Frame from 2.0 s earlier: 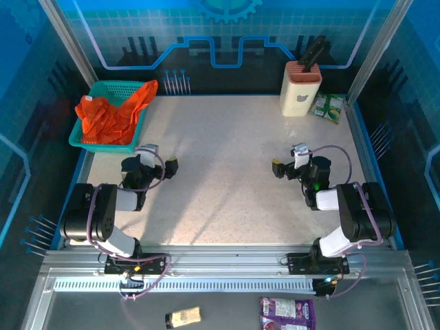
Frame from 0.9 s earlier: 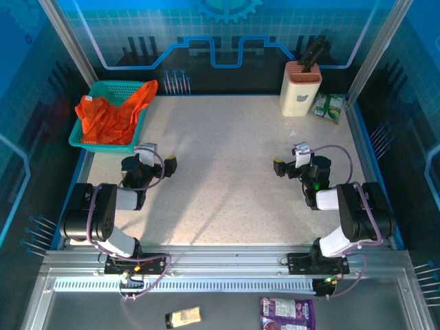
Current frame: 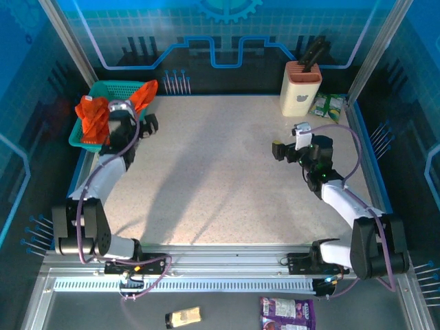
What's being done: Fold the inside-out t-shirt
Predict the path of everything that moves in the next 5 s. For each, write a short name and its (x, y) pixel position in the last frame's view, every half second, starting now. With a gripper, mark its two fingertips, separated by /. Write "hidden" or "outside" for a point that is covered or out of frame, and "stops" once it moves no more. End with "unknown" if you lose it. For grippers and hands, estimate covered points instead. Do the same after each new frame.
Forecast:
orange t-shirt: (113, 118) (113, 118) (114, 118) (114, 118) (141, 130) (176, 145) (210, 161) (220, 168) (225, 173) (228, 180) (228, 184)
robot's left gripper: (127, 124)/(150, 118) (119, 113)/(134, 106) (129, 108)/(140, 102) (137, 108)/(138, 107) (123, 80)/(124, 79) (140, 35)/(140, 35) (235, 91)/(236, 91) (254, 138)/(263, 140) (191, 150)/(201, 149) (194, 184)/(201, 184) (196, 182)/(205, 181)
robot's right gripper: (276, 142)/(297, 136) (270, 146)/(292, 139) (272, 149)/(295, 141) (275, 151)/(298, 143) (273, 155)/(296, 146) (274, 153)/(296, 144) (277, 151)/(297, 146) (275, 166)/(290, 168) (281, 182)/(297, 188) (295, 187)/(306, 194) (292, 187)/(303, 193)

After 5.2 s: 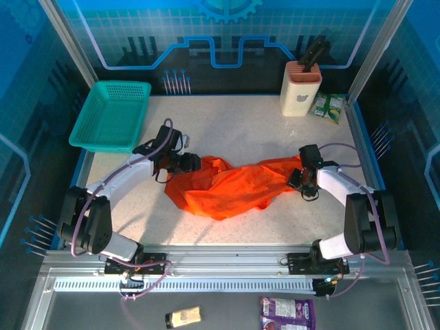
orange t-shirt: (228, 186) (228, 186) (228, 186) (231, 171) (236, 141) (232, 142) (228, 164) (238, 168) (238, 166) (232, 157) (232, 156)
robot's left gripper: (190, 168)/(199, 166) (201, 166)/(211, 165) (210, 166)/(218, 166) (209, 143)/(210, 143) (158, 98)/(158, 98) (140, 69)/(140, 69) (192, 100)/(200, 99) (205, 145)/(216, 145) (198, 176)/(207, 174) (195, 144)/(203, 141) (222, 160)/(231, 162)
robot's right gripper: (291, 185)/(301, 190) (294, 186)/(295, 187) (293, 186)/(294, 186) (301, 166)/(302, 167) (345, 126)/(346, 126) (357, 106)/(358, 106) (304, 154)/(304, 154) (305, 164)/(305, 164) (297, 178)/(297, 178) (280, 189)/(282, 190) (278, 190)/(286, 192)

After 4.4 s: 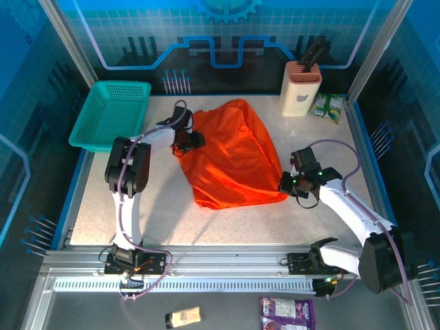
robot's left gripper: (195, 147)/(203, 145) (213, 149)/(222, 149) (227, 190)/(235, 197) (232, 196)/(239, 206) (232, 201)/(233, 203) (226, 189)/(226, 189) (220, 186)/(220, 186) (217, 185)/(217, 185) stops
robot's right gripper: (282, 188)/(282, 188) (278, 191)/(286, 193) (278, 186)/(287, 188) (277, 180)/(286, 182) (277, 178)/(287, 180) (265, 186)/(272, 183) (237, 201)/(241, 191) (245, 190)/(245, 189) (241, 200)/(249, 183) (244, 189)/(253, 174) (250, 183)/(250, 182)

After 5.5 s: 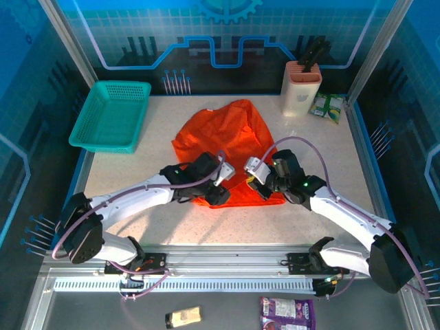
orange t-shirt: (231, 155) (231, 155) (231, 155) (231, 155) (230, 155) (230, 155) (230, 155) (233, 154) (236, 158) (232, 166) (224, 172)
robot's left gripper: (217, 187)/(226, 195) (223, 179)/(235, 189) (223, 176)/(229, 181) (226, 174)/(240, 187) (218, 157)/(237, 170) (216, 158)/(231, 168) (224, 168)/(224, 168) (234, 158)/(234, 158) (232, 163)/(232, 163) (235, 169)/(235, 169) (255, 169)/(255, 169)
robot's right gripper: (248, 181)/(248, 180) (248, 174)/(249, 174) (252, 171)/(252, 171) (250, 167)/(250, 167) (250, 165)/(250, 165) (251, 165)/(251, 165) (255, 163)/(257, 162) (246, 193)/(247, 193) (227, 191)/(227, 191) (221, 167)/(223, 167) (194, 160)/(208, 155)

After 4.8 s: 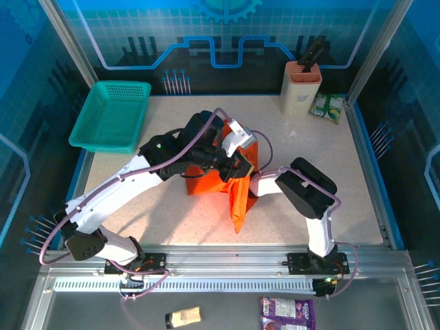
orange t-shirt: (227, 172) (220, 171) (222, 178) (235, 181) (232, 174) (227, 177) (224, 178) (222, 179) (224, 180) (219, 181) (216, 181)
robot's left gripper: (252, 169)/(253, 169) (244, 164)/(244, 164) (194, 141)/(194, 141) (194, 163)/(195, 163) (183, 164)/(183, 164) (164, 158)/(164, 158) (185, 152)/(197, 151) (233, 175)/(247, 182) (222, 170)/(222, 170) (212, 159)/(213, 159) (214, 156)/(214, 156)
robot's right gripper: (203, 159)/(212, 156) (196, 171)/(212, 164) (227, 182)/(227, 181) (233, 167)/(234, 167) (245, 146)/(246, 146) (283, 175)/(284, 176) (279, 185)/(291, 186) (263, 189)/(279, 189) (280, 184)/(281, 184) (273, 172)/(282, 171) (247, 207)/(260, 205)

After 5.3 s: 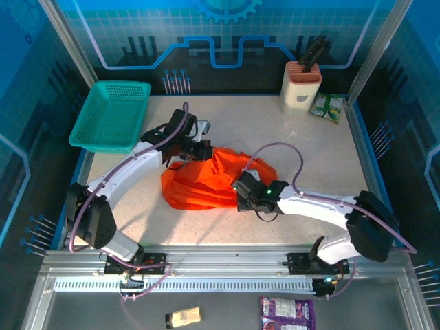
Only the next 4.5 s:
orange t-shirt: (215, 181) (221, 175) (237, 144) (250, 156) (261, 164) (263, 165) stops
robot's left gripper: (211, 154)/(211, 154) (204, 144)/(204, 144) (192, 96)/(192, 96) (244, 113)/(244, 113) (211, 145)/(223, 146) (204, 167)/(214, 169) (201, 169)/(211, 170) (205, 167)/(215, 169) (204, 169)/(210, 171) (205, 168)/(205, 168)
robot's right gripper: (245, 199)/(246, 199) (268, 139)/(268, 139) (282, 127)/(283, 127) (278, 144)/(278, 144) (312, 157)/(313, 157) stops

